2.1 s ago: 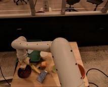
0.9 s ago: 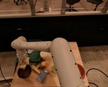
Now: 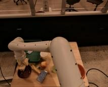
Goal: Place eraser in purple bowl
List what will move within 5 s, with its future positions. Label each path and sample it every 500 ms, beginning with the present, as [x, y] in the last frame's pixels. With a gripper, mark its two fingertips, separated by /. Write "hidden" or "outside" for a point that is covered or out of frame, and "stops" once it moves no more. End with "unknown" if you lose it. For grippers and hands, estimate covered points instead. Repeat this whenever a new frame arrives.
wooden board eraser: [23, 66] [22, 67] [22, 68] [25, 72] stops
robot's right gripper: [23, 67]/[22, 67] [26, 68]/[18, 68] [28, 68]/[15, 68] [28, 69]/[15, 69] [28, 69]/[15, 69] [28, 68]/[15, 68] stops

